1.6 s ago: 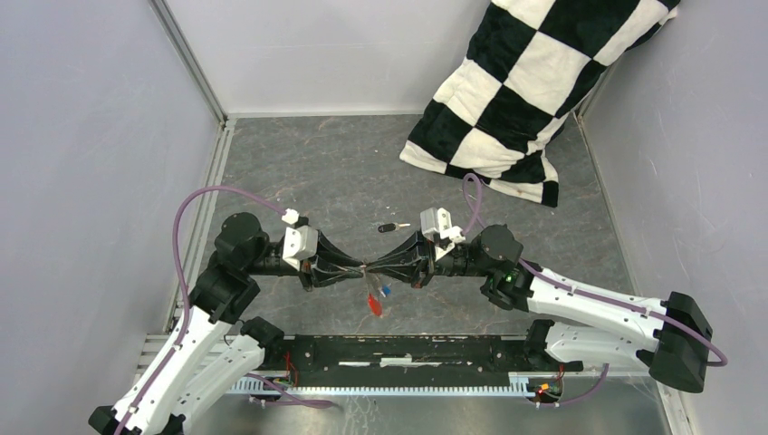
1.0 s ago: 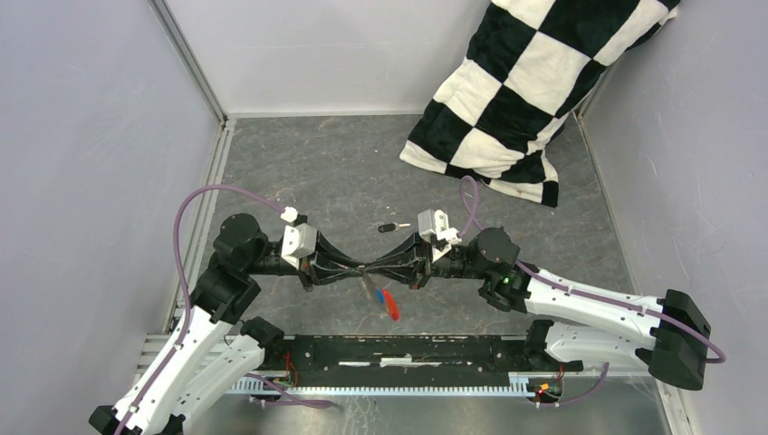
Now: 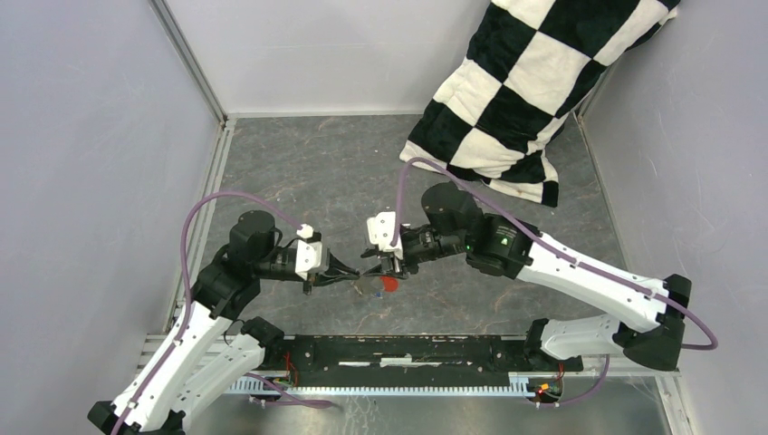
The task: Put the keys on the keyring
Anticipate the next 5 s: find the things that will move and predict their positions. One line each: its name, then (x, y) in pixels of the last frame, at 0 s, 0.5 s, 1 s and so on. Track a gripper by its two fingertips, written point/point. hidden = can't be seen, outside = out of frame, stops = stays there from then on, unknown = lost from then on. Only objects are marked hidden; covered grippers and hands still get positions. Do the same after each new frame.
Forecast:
metal keyring with red tag: (376, 284) (366, 290) (357, 296) (355, 299) (363, 294) (363, 292) (363, 292) (364, 295) (358, 298) (351, 295) (346, 289)
blue-headed key: (380, 292) (372, 298) (363, 303) (359, 306) (361, 305) (362, 295) (371, 286) (374, 292) (363, 300) (355, 299) (351, 291)
robot's left gripper: (360, 275)/(360, 275) (356, 279)/(356, 279) (355, 282)/(355, 282) (347, 255)/(349, 280) (359, 271)/(359, 281) (360, 273)/(360, 280) (362, 271)/(362, 276) (361, 274)/(361, 274) (354, 278)/(354, 278) (348, 278)/(348, 278) (345, 270)/(345, 270)
robot's right gripper: (364, 273)/(361, 257) (362, 280)/(358, 266) (356, 278)/(356, 278) (371, 273)/(371, 273) (367, 269)/(367, 269) (364, 269)/(364, 269) (362, 274)/(362, 274) (361, 277)/(361, 275) (370, 289)/(370, 269) (377, 269)/(394, 232) (377, 261)/(388, 232)

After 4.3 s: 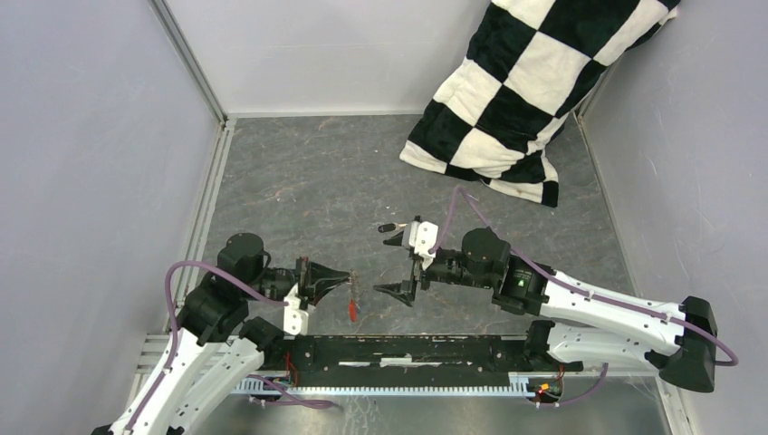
metal keyring with red tag: (353, 297) (347, 291) (346, 286) (343, 277) (348, 274) (347, 278) (344, 284) (348, 274) (352, 266) stops
blue-headed key: (356, 302) (351, 293) (356, 290) (361, 289) (359, 277) (358, 284) (358, 297) (351, 283) (355, 272) (356, 279) (351, 281)
robot's left gripper: (350, 277)/(350, 277) (346, 274)/(346, 274) (341, 268)/(341, 268) (337, 256)/(337, 256) (342, 255)/(342, 255) (339, 259)/(339, 259) (337, 264)/(337, 264) (342, 254)/(342, 254) stops
robot's right gripper: (374, 285)/(383, 243) (385, 248)/(405, 220) (367, 272)/(369, 239) (362, 268)/(363, 244) (361, 263)/(363, 243) (362, 263)/(364, 241) (364, 262)/(367, 239) (390, 228)/(406, 209) (396, 236)/(408, 225) (395, 230)/(403, 224) (391, 226)/(398, 221)

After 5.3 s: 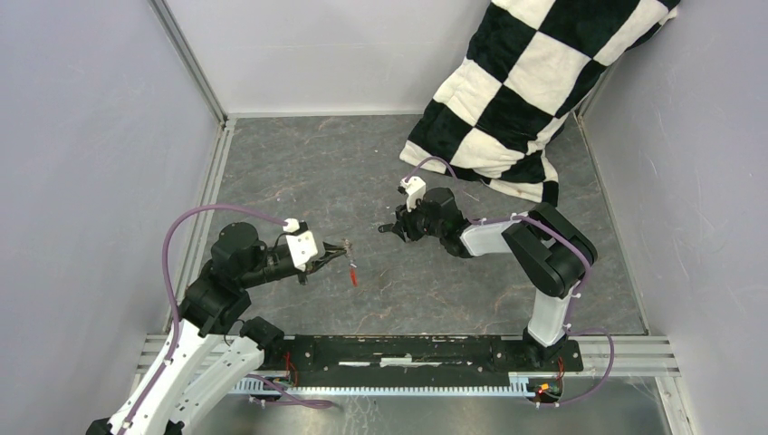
black-headed key: (392, 227) (389, 229) (393, 231) (383, 249) (371, 250) (362, 252) (357, 251) (353, 250) stops
robot's right gripper: (393, 228)/(400, 222) (395, 228)/(395, 228) (396, 229)/(396, 229) (390, 244)/(390, 244) (374, 243)/(374, 243) (360, 248)/(360, 248) (351, 245)/(351, 245) (350, 245)/(350, 245) (349, 242)/(349, 242) stops

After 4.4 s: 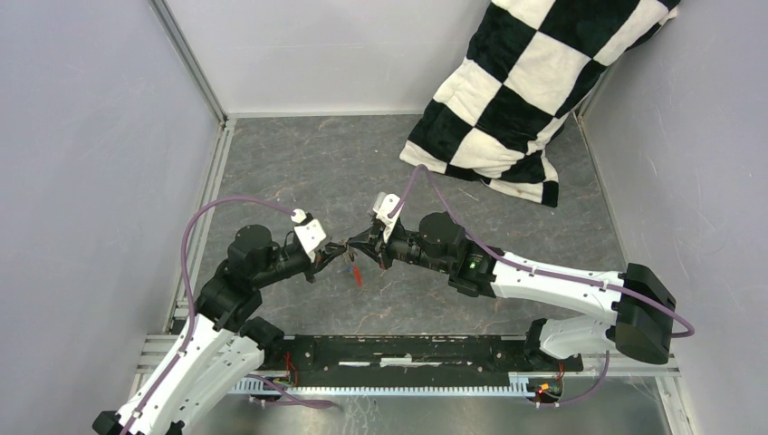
metal keyring with red tag: (355, 266) (354, 265) (352, 264) (354, 264) (358, 265) (358, 270) (360, 275) (361, 281) stops
blue-headed key: (354, 266) (353, 268) (353, 270) (355, 271) (358, 273) (358, 275) (360, 278) (361, 282) (362, 287) stops
black-headed key: (352, 252) (351, 251) (350, 250) (352, 250) (355, 253) (357, 258) (359, 264) (361, 272) stops
robot's left gripper: (346, 248)/(346, 248) (345, 248)/(345, 248) (344, 248)/(344, 248) (343, 248)/(343, 248) (345, 249)/(345, 249) (346, 250)/(346, 250) (352, 262)/(352, 262) stops
robot's right gripper: (349, 239)/(349, 239) (350, 238)/(350, 238) (352, 240)/(352, 240) (353, 239)/(353, 239) (357, 240)/(357, 240) (359, 250)/(367, 232) (367, 256)/(366, 230) (364, 268)/(360, 253) (360, 265)/(356, 253) (360, 267)/(356, 255) (357, 264)/(357, 263)

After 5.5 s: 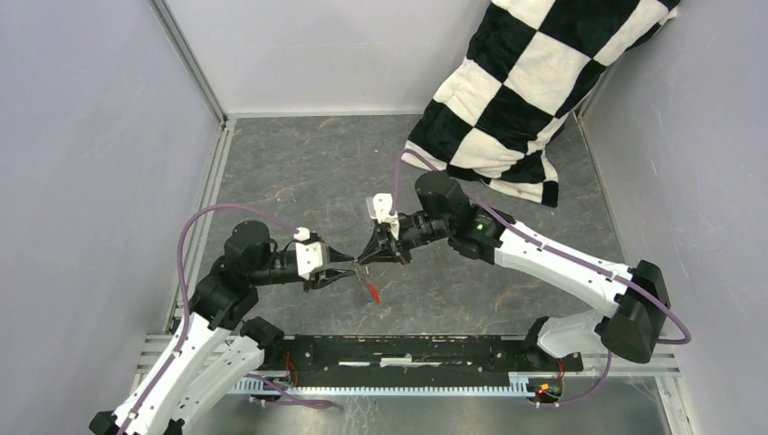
robot's right gripper: (359, 261)/(359, 261) (359, 263)/(359, 263) (357, 265)/(357, 265) (356, 268)/(355, 262) (376, 256)/(375, 239) (372, 266)/(370, 253) (368, 259)/(368, 259) (368, 260)/(368, 260) (369, 269)/(367, 254) (366, 257)/(364, 240) (363, 257)/(360, 246)

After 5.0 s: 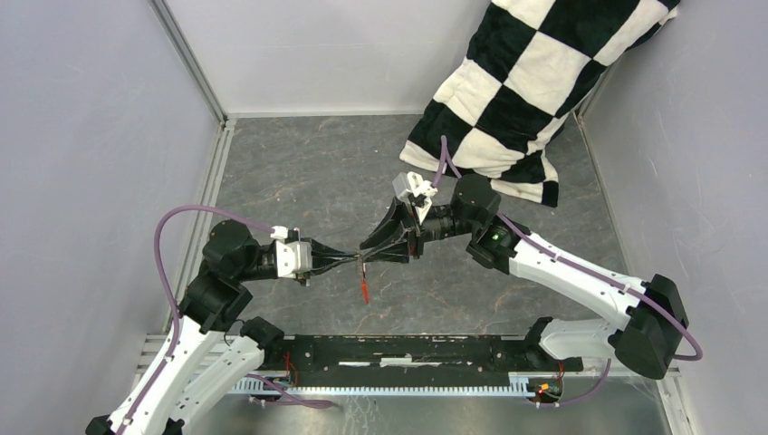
robot's right gripper: (363, 257)/(360, 247) (359, 255)/(359, 255) (362, 255)/(362, 255) (356, 258)/(356, 258) (359, 260)/(359, 260) (358, 262)/(358, 262) (365, 254)/(369, 232) (371, 253)/(375, 234) (364, 247)/(365, 239) (365, 244)/(365, 244) (366, 247)/(366, 247)

